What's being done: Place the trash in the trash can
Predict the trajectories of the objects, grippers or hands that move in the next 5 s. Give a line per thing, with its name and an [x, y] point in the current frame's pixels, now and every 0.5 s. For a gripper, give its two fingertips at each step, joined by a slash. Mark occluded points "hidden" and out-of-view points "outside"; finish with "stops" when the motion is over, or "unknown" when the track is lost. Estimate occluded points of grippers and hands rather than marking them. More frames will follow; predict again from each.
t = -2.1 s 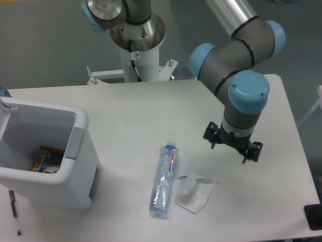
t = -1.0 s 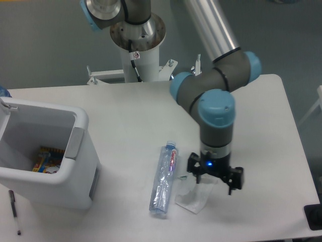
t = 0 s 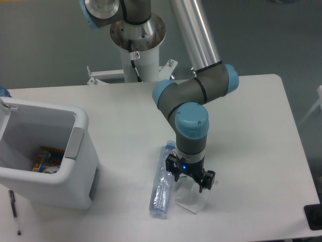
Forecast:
white plastic wrapper: [194, 193] [194, 193] [199, 193] [198, 205] [170, 196] [135, 181] [94, 163] [61, 151] [55, 155] [55, 162] [55, 162]
gripper: [201, 189]/[178, 179] [197, 188]/[182, 181] [189, 186]/[189, 186] [191, 196]/[191, 196] [184, 199]/[184, 199] [147, 184]/[147, 184] [83, 146]/[83, 146] [39, 126]/[26, 119] [54, 126]/[16, 106] [125, 152]/[85, 139] [178, 191]/[142, 185]

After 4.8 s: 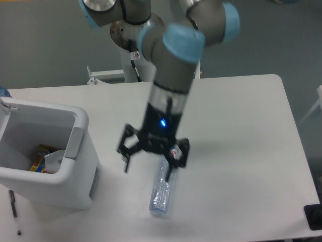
gripper: [167, 181]/[130, 173] [180, 199]/[147, 195] [180, 203]/[148, 200] [175, 200]/[145, 196] [172, 201]/[143, 196] [172, 200]/[144, 195] [173, 203]/[146, 199] [170, 205]/[150, 202] [167, 204]/[153, 203] [164, 206]/[150, 204] [168, 214]/[151, 213]

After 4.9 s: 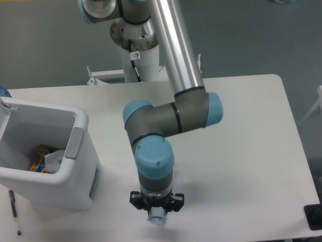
clear plastic water bottle: [162, 185] [161, 184] [152, 185] [115, 169] [79, 154] [34, 142] [22, 142] [27, 144] [31, 146] stops
gripper: [165, 213]/[149, 212] [167, 208]/[149, 207] [151, 207]/[129, 201] [125, 198]/[99, 187] [79, 176]/[52, 160] [27, 155]/[0, 137] [8, 160]/outside [24, 169]/outside [70, 190]/[29, 166] [165, 203]/[124, 188] [219, 198]/[180, 187]

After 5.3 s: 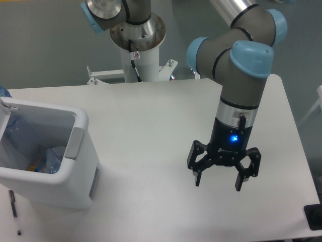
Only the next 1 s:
gripper: [238, 189]/[200, 185] [240, 179]/[205, 174] [241, 170]/[209, 160]

